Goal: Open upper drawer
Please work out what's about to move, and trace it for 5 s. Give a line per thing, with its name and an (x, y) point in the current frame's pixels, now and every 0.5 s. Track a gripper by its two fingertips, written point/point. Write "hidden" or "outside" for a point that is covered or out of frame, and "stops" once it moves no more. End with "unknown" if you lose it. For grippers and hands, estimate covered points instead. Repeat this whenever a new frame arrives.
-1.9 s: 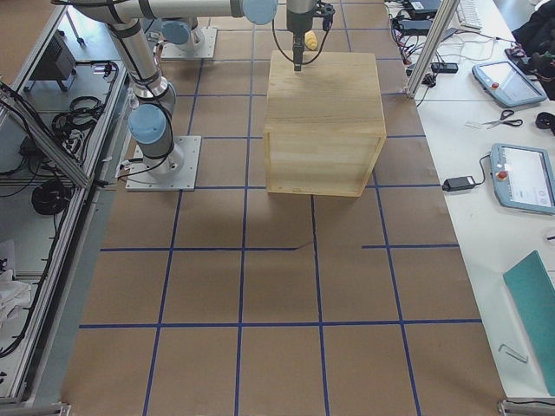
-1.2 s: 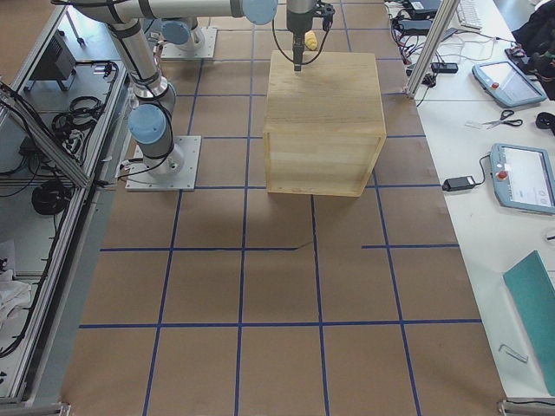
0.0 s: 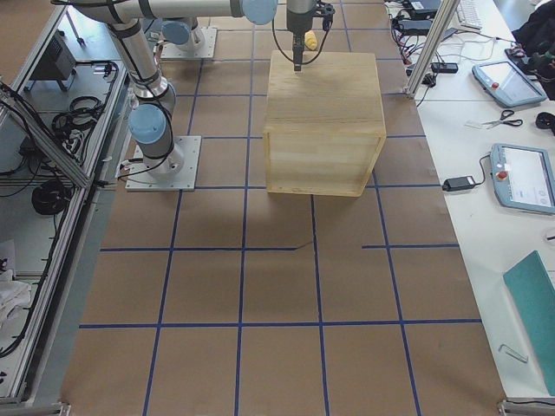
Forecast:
right gripper: outside outside (322, 24)/(322, 17) (322, 36)/(321, 28) (322, 48)/(321, 39) (321, 53)/(320, 45) (319, 55)/(319, 47) (318, 57)/(317, 49) stops

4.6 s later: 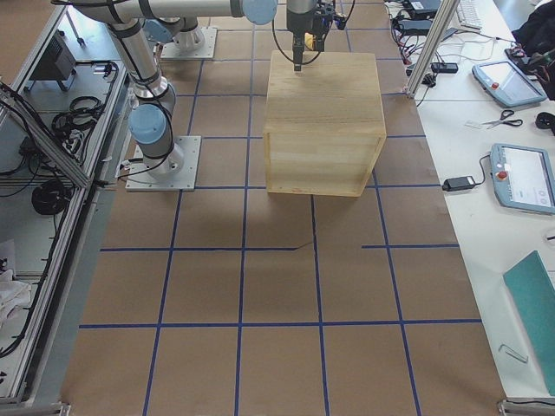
wooden upper drawer: hidden hidden hidden hidden hidden (324, 88) (324, 85) (324, 81) (324, 77) (324, 73) (324, 68)
right gripper: (319, 62)/(318, 53) (320, 60)/(319, 51) (321, 59)/(320, 50) (322, 57)/(321, 48) (323, 55)/(322, 46) (324, 52)/(323, 44) (326, 49)/(325, 41) (327, 46)/(326, 38) (328, 44)/(327, 35) (330, 41)/(329, 33) (330, 37)/(329, 29)

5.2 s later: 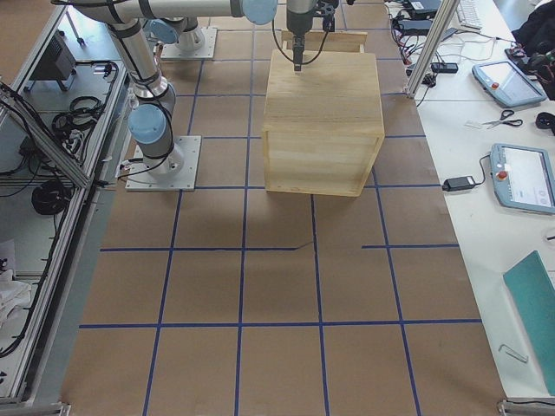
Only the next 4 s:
right gripper: (330, 36)/(330, 28) (331, 31)/(330, 23) (328, 23)/(327, 15) (324, 15)/(323, 8) outside outside outside outside outside

